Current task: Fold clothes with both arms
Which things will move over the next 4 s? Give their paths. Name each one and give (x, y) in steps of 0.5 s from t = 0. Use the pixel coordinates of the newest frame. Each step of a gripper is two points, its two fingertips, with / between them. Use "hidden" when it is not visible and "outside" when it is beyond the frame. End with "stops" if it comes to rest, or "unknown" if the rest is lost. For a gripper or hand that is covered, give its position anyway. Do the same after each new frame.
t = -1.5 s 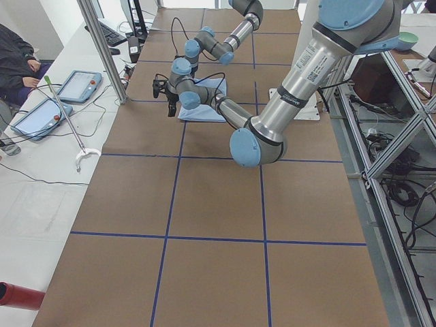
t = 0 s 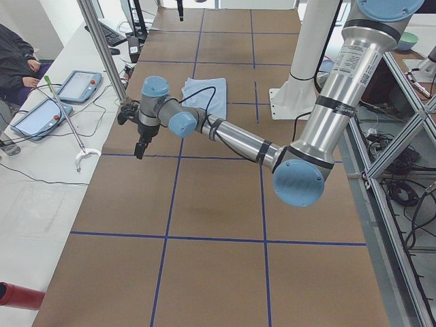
robot's left gripper: (140, 158)/(149, 143) (141, 207)/(155, 187) (159, 237)/(170, 214) (168, 245)/(177, 221) (176, 243)/(182, 218) (177, 244)/(183, 219) (177, 244)/(183, 219) (178, 244)/(183, 219) (182, 246)/(187, 221)
robot's right gripper: (182, 22)/(181, 15) (197, 7)/(197, 3) (206, 7)/(206, 3) (208, 8)/(209, 4) stops

